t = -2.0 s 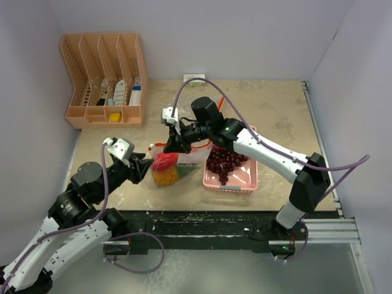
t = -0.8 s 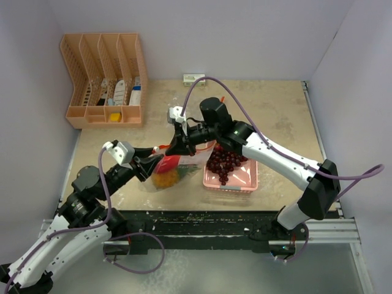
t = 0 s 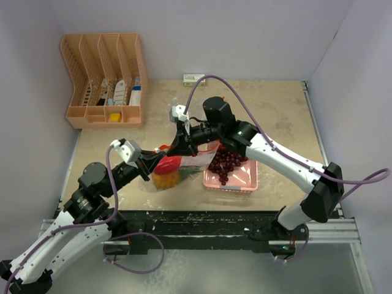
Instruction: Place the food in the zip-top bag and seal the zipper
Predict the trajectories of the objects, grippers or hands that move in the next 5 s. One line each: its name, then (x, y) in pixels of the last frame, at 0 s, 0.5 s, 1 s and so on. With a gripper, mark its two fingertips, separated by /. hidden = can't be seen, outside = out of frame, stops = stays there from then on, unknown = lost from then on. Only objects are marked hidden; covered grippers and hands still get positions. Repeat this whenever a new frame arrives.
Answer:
clear zip bag with pineapple and red fruit: (180, 167) (181, 171) (182, 176) (182, 176) (182, 175) (180, 176) (176, 176) (163, 173) (150, 172) (141, 164) (128, 169)
robot's left gripper: (166, 152)/(166, 152) (167, 153)/(167, 153) (174, 158)/(174, 158) (173, 158)/(173, 158) (172, 159)/(172, 159) (171, 159)/(171, 159) (166, 159)/(166, 159) (155, 156)/(155, 156) (134, 152)/(134, 152) (132, 146)/(132, 146) (103, 134)/(126, 131)
robot's right gripper: (166, 154)/(166, 154) (177, 163)/(176, 147) (170, 157)/(168, 143) (168, 157)/(166, 147) (166, 156)/(165, 149) (164, 153)/(164, 152) (166, 153)/(166, 151) (177, 148)/(177, 147) (190, 143)/(190, 141) (193, 137)/(205, 119) (196, 104)/(216, 97)

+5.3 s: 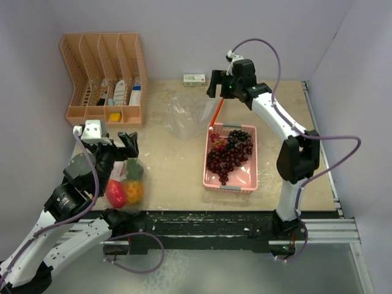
clear zip bag with orange zipper: (191, 116) (191, 116) (191, 116) (189, 116) (183, 115) (177, 115) (174, 115) (173, 117) (173, 122) (175, 117) (171, 119)
robot's left gripper: (110, 132)/(136, 132) (126, 128)/(151, 132) (128, 128)/(153, 132) (127, 127)/(152, 132) (127, 127)/(152, 132) (126, 127)/(152, 132) (123, 128)/(149, 132) (122, 131)/(147, 136) (133, 130)/(158, 137) (169, 133)/(187, 141) (175, 128)/(193, 134)
robot's right gripper: (208, 93)/(226, 92) (220, 104)/(232, 108) (221, 107)/(231, 110) (219, 111)/(229, 114) (208, 107)/(216, 111) (203, 106)/(210, 111) (191, 111)/(202, 112) (198, 114)/(200, 114) (197, 117)/(197, 117) (191, 111)/(191, 111) (182, 115)/(182, 115)

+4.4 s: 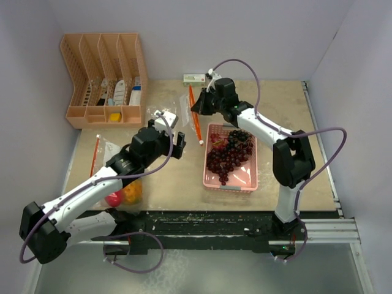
clear zip bag with pineapple and red fruit: (117, 175) (117, 175) (117, 175) (117, 175) (115, 175) (104, 177) (97, 184) stops
clear zip bag with orange zipper: (175, 116) (172, 119) (169, 121) (166, 122) (168, 122) (174, 120) (174, 120) (172, 122) (174, 122) (178, 122) (185, 131)
robot's left gripper: (167, 133)/(185, 142) (175, 128)/(193, 134) (173, 130)/(189, 133) (176, 130)/(185, 131) (179, 131)/(179, 131) (175, 132)/(175, 132) (174, 130)/(174, 130) (175, 132)/(175, 132) (174, 132)/(174, 132) (151, 126)/(151, 126) (171, 127)/(177, 129)
robot's right gripper: (191, 109)/(191, 109) (182, 115)/(182, 115) (179, 115)/(179, 115) (177, 117)/(177, 117) (178, 116)/(178, 116) (180, 119)/(180, 119) (182, 118)/(192, 116) (176, 126)/(186, 124) (180, 121)/(181, 121) (198, 126)/(198, 126) (194, 127)/(194, 127)

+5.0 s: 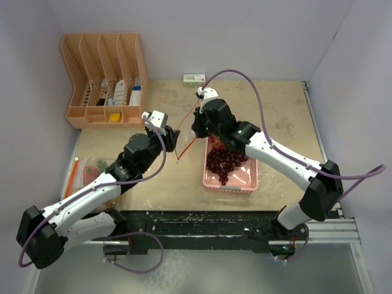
clear zip bag with orange zipper: (186, 132) (187, 136) (189, 135) (189, 137) (184, 138) (173, 137) (164, 144) (165, 145) (166, 145) (167, 146) (169, 147)
small light red grape bunch: (219, 142) (219, 142) (219, 142) (219, 142) (219, 142) (219, 142) (219, 142) (219, 142) hidden (217, 138) (207, 128)
robot's left gripper: (172, 127)/(179, 130) (181, 127)/(193, 134) (177, 130)/(193, 139) (179, 131)/(191, 137) (187, 129)/(187, 129) (155, 132)/(155, 132) (146, 143)/(146, 143) (157, 145)/(157, 145) (161, 142)/(161, 142) stops
robot's right gripper: (193, 127)/(193, 127) (192, 128)/(192, 128) (193, 126)/(193, 126) (193, 130)/(193, 130) (196, 134)/(196, 134) (202, 134)/(203, 134) (182, 148)/(199, 136) (207, 136)/(228, 132) (211, 146)/(228, 143) (218, 144)/(221, 144) (211, 134)/(215, 133)

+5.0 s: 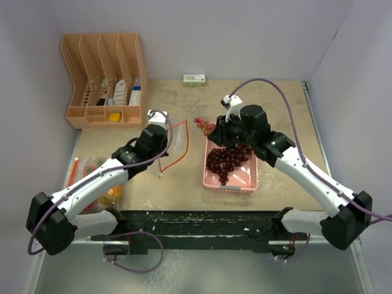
clear zip bag with orange zipper: (170, 147) (173, 142) (177, 138) (178, 144) (176, 149) (174, 152) (173, 153) (172, 154) (174, 155) stops
small light red grape bunch: (206, 127) (189, 141) (186, 129) (186, 140) (172, 156) (170, 159) (170, 160) (169, 160) (171, 160) (172, 159) (168, 160)
dark red grape bunch: (220, 165) (220, 165) (220, 165) (220, 165) (220, 165) (220, 165) (220, 166) (218, 146) (208, 135) (196, 132) (190, 152)
robot's left gripper: (164, 143)/(164, 143) (168, 140)/(168, 140) (173, 137)/(173, 137) (178, 138)/(178, 138) (175, 139)/(175, 139) (173, 142)/(173, 142) (171, 142)/(171, 142) (169, 143)/(169, 143) (175, 145)/(175, 145) (179, 142)/(179, 142) (179, 142)/(179, 142)
robot's right gripper: (208, 136)/(212, 134) (193, 151)/(196, 148) (189, 138)/(192, 137) (179, 143)/(194, 137) (194, 142)/(215, 135) (209, 157)/(227, 154) (210, 162)/(224, 161) (217, 150)/(219, 150) (206, 141)/(207, 140) (189, 133)/(191, 133) (185, 156)/(191, 154)

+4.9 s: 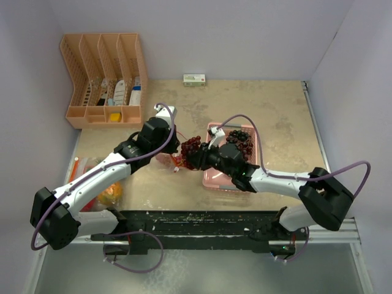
small light red grape bunch: (169, 160) (165, 160) (164, 160) (162, 160) stops
dark red grape bunch: (190, 151) (186, 155) (186, 157) (185, 159) (184, 160) (183, 161) (183, 161) (183, 160) (182, 161) stops
long dark red grape bunch: (238, 157) (238, 157) (238, 157) (238, 157) (234, 158) (218, 148) (208, 141) (228, 146) (212, 154) (205, 161) (219, 171)
small black grape bunch: (236, 138) (236, 138) hidden hidden (229, 142) hidden hidden hidden (212, 175) (217, 170) (211, 158)
robot's right gripper: (186, 157)/(189, 156) (176, 156)/(191, 147) (203, 145)/(224, 140) (222, 153)/(243, 153) (230, 157)/(236, 157) (222, 149)/(224, 149) (196, 143)/(197, 143) (228, 142)/(232, 142) (198, 157)/(201, 156) (202, 145)/(213, 142) (214, 148)/(232, 149)

